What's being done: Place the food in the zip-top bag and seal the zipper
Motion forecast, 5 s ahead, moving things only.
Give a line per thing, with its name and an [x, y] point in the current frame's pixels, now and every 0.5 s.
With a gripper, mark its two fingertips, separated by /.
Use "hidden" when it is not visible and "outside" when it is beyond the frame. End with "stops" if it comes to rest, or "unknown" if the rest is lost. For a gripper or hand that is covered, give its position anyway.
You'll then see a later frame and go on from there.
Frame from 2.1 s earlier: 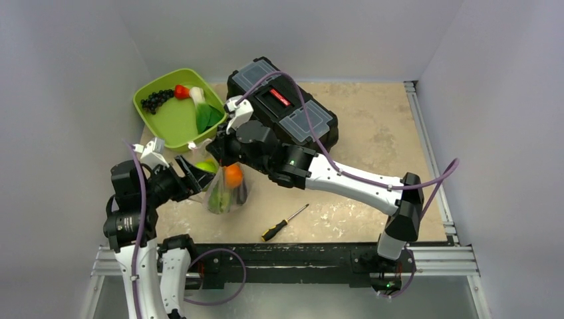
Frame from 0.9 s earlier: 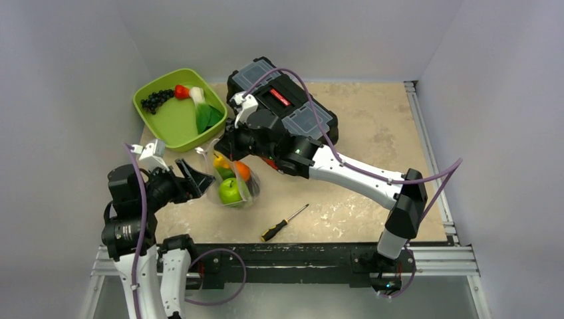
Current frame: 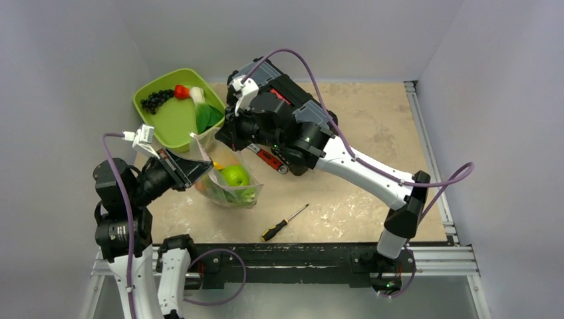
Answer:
clear zip-top bag with food: [226, 174] [225, 181] [225, 183] [224, 183] [224, 183] [230, 180] [241, 173] [240, 173] [240, 173] [244, 173] [246, 176]
green apple: [234, 177] [234, 188] [232, 187] [230, 187] hidden hidden [256, 179] [256, 181] [256, 180] [258, 177] [260, 171]
orange fruit: [204, 184] [211, 180] hidden hidden hidden hidden [220, 171] [220, 172] [220, 171] [223, 177] [227, 185]
yellow pear: [218, 168] [222, 172] hidden hidden hidden hidden [229, 166] [230, 166] [229, 166] [229, 169] [224, 178]
robot's left gripper: [211, 162]/[211, 162] [207, 163]/[208, 162] [205, 160]/[205, 160] [205, 159]/[205, 159] [204, 159]/[205, 158] [198, 154]/[211, 152] [208, 135]/[217, 138] [219, 119]/[220, 125] [232, 132]/[231, 141] [229, 142]/[229, 142] [225, 144]/[225, 145]
robot's right gripper: [217, 135]/[217, 134] [217, 161]/[218, 161] [205, 177]/[220, 162] [200, 181]/[223, 159] [207, 173]/[216, 165] [230, 163]/[230, 163] [234, 160]/[235, 159] [235, 165]/[235, 164] [235, 165]/[235, 164] [237, 165]/[238, 163] [252, 159]/[265, 143]

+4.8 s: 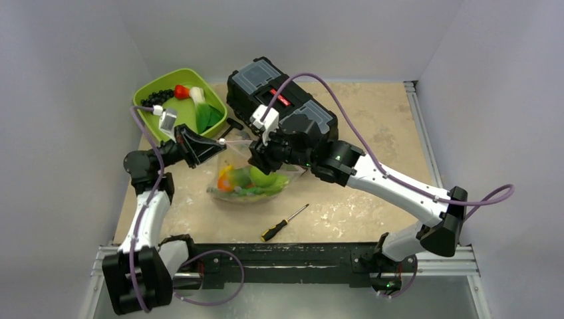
clear zip-top bag with food: [250, 174] [236, 182] [240, 182] [240, 182] [240, 182] [248, 184] [252, 185] [249, 185] [248, 187] [250, 191] [253, 189]
green apple: [263, 174] [256, 165] [259, 163] [258, 163] [257, 164] [262, 163] [265, 164] [263, 163] [262, 165] [262, 170] [266, 178]
orange fruit: [227, 182] [229, 192] [228, 195] [227, 194] [227, 194] [237, 197] [242, 199] [239, 197] [238, 199] [239, 204] [233, 202]
yellow pear: [228, 173] [216, 188] [217, 189] [216, 189] [214, 189] [224, 194] [228, 198] [225, 196] [224, 198] [225, 204] [224, 199]
robot's left gripper: [225, 145]/[225, 145] [228, 155]/[229, 155] [230, 160]/[231, 160] [230, 160]/[230, 161] [230, 160]/[230, 161] [229, 159]/[230, 161] [236, 154]/[246, 178] [252, 157]/[252, 158] [234, 155]/[235, 155] [234, 159]/[237, 162] [245, 162]/[251, 175]
robot's right gripper: [249, 160]/[256, 150] [234, 156]/[244, 134] [229, 161]/[228, 146] [227, 159]/[227, 150] [228, 158]/[228, 156] [249, 158]/[249, 156] [243, 154]/[243, 152] [241, 153]/[241, 151] [244, 151]/[245, 149] [243, 155]/[243, 153] [238, 160]/[239, 158]

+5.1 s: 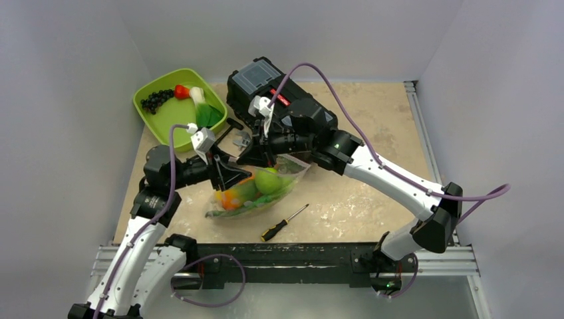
clear zip-top bag with food: [255, 188] [252, 191] [256, 194] [256, 195] [256, 196] [256, 195] [256, 194] [256, 190] [268, 193] stops
green apple: [268, 181] [267, 177] [275, 186] [274, 187] [273, 187] [273, 187] [274, 186] [275, 182] [288, 187] [282, 194] [282, 195]
orange fruit: [231, 200] [234, 201] [236, 206] [235, 207] [235, 208] [235, 209] [236, 206] [237, 202] [250, 203] [243, 204] [243, 204]
yellow pear: [223, 196] [222, 195] [224, 200] [223, 202] [223, 202] [223, 202] [225, 200] [229, 195] [243, 194] [238, 199] [238, 198]
robot's left gripper: [246, 163]/[250, 172] [239, 159]/[239, 160] [240, 159]/[244, 173] [250, 165]/[253, 178] [251, 168]/[252, 173] [250, 170]/[252, 178] [251, 174]/[251, 176] [232, 161]/[232, 162] [238, 156]/[245, 169] [257, 163]/[259, 183] [259, 176]/[259, 182]
robot's right gripper: [238, 160]/[238, 158] [248, 162]/[249, 160] [257, 171]/[257, 169] [254, 177]/[254, 175] [253, 178]/[254, 176] [254, 180]/[254, 178] [253, 177]/[254, 176] [256, 162]/[257, 161] [270, 173]/[271, 172] [263, 180]/[263, 178] [262, 180]/[263, 178]

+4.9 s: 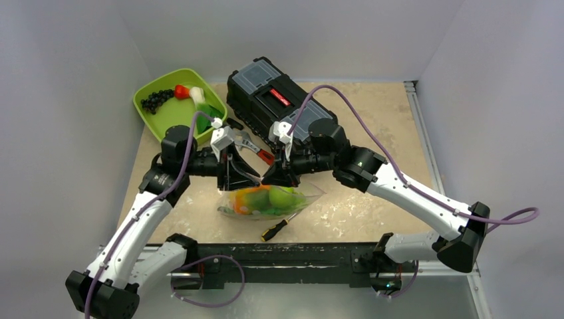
clear zip-top bag with food: [267, 197] [265, 196] [254, 190] [251, 189] [241, 189] [230, 192] [238, 205] [253, 213] [274, 191] [338, 173] [384, 187]
green apple: [282, 196] [280, 192] [269, 183] [262, 184] [251, 180] [242, 175] [254, 192] [264, 205] [285, 192] [349, 182] [390, 196]
orange fruit: [243, 204] [242, 204] [234, 202] [227, 204] [222, 205] [220, 210] [223, 218] [228, 225] [247, 193] [315, 165] hidden
yellow pear: [238, 198] [238, 194] [232, 190] [227, 190] [217, 198] [207, 209] [213, 212] [224, 214] [251, 182] [325, 159] hidden
robot's left gripper: [259, 176]/[259, 183] [256, 172]/[257, 173] [233, 159]/[233, 159] [221, 158]/[222, 158] [221, 159]/[222, 159] [226, 168]/[226, 168] [232, 178]/[232, 179] [236, 189]/[236, 190] [200, 154]/[222, 180] [194, 150]/[219, 171] [203, 148]/[226, 168]
robot's right gripper: [262, 180]/[263, 178] [262, 176]/[262, 174] [276, 165]/[277, 164] [293, 173]/[294, 172] [296, 182]/[304, 171] [255, 173]/[267, 152] [240, 188]/[244, 163] [243, 196]/[243, 194] [263, 164]/[264, 163] [343, 141]/[344, 140] [407, 149]/[408, 149]

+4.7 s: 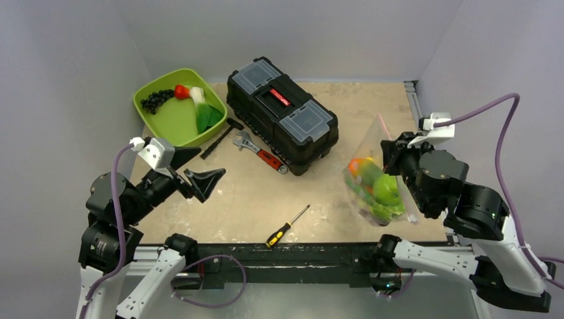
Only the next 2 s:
clear zip-top bag with food: [376, 179] [390, 194] [370, 175] [382, 168] [387, 163]
green apple: [387, 189] [392, 201] [361, 167] [371, 155] [373, 146]
orange fruit: [357, 167] hidden [370, 180] [386, 175] [390, 160]
yellow pear: [368, 165] hidden [389, 182] [405, 182] [410, 167]
robot's left gripper: [201, 148]/[224, 167] [206, 150]/[227, 170] [204, 158]/[226, 179] [204, 160]/[226, 181] [174, 154]/[204, 167]
robot's right gripper: [382, 139]/[383, 139] [416, 157]/[417, 157] [373, 140]/[374, 140] [397, 132]/[401, 133] [382, 83]/[410, 92]

